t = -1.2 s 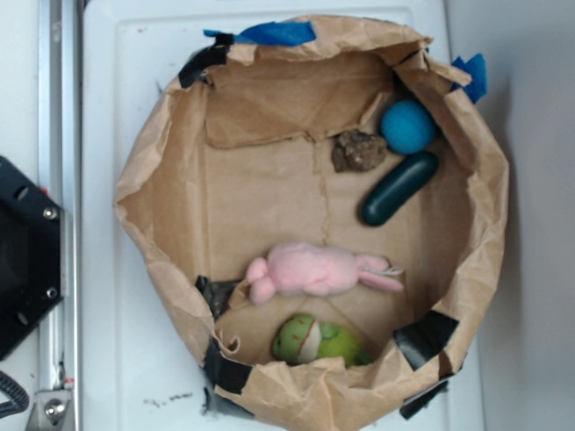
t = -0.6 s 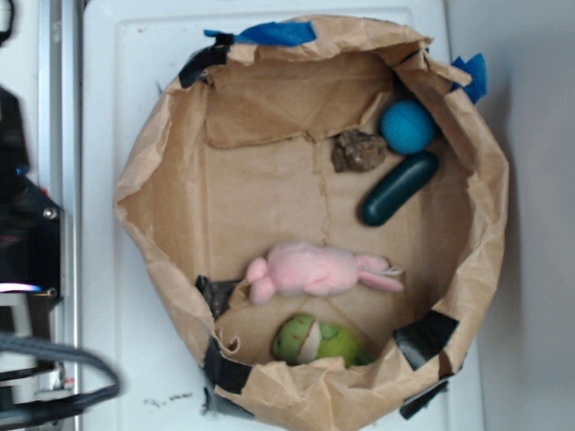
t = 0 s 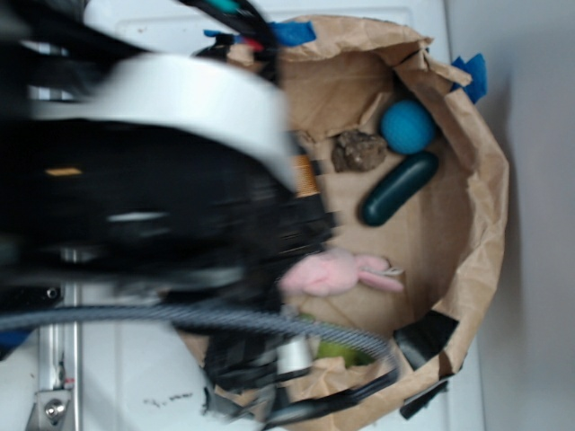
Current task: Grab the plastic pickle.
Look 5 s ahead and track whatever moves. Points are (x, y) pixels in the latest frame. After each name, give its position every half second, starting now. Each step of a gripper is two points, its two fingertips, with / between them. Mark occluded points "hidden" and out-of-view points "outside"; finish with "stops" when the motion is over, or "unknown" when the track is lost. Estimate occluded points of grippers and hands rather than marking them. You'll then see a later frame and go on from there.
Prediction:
pink plush bunny: (316, 271) (316, 271) (316, 271) (316, 271) (316, 271) (316, 271) (316, 271) (316, 271) (314, 274) (309, 283) (307, 293)
black robot gripper: (256, 153)/(265, 242) (342, 126)/(354, 212) (329, 128)/(346, 212) (336, 133)/(358, 214) (366, 141)/(386, 220) (390, 149)/(408, 226) (376, 159)/(396, 236) (371, 164)/(391, 242) (364, 166)/(383, 245) (340, 168)/(360, 249) (324, 164)/(353, 243)

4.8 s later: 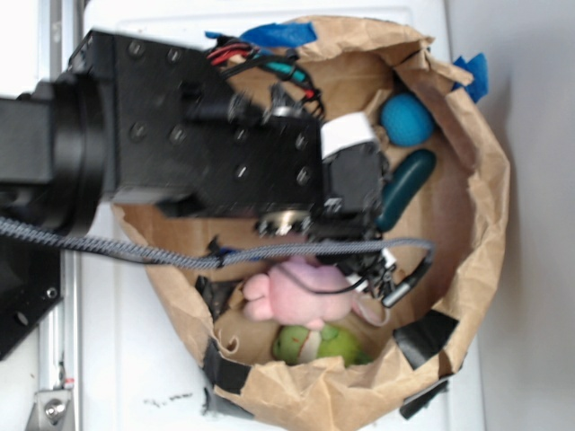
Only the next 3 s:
blue dimpled ball: (407, 119) (407, 119) (407, 119) (407, 118) (408, 114) (408, 109) (409, 107)
black robot gripper: (319, 164)/(346, 245) (331, 165)/(364, 240) (344, 165)/(382, 236) (355, 164)/(396, 230) (362, 158)/(398, 223) (368, 152)/(399, 216) (372, 148)/(400, 212)

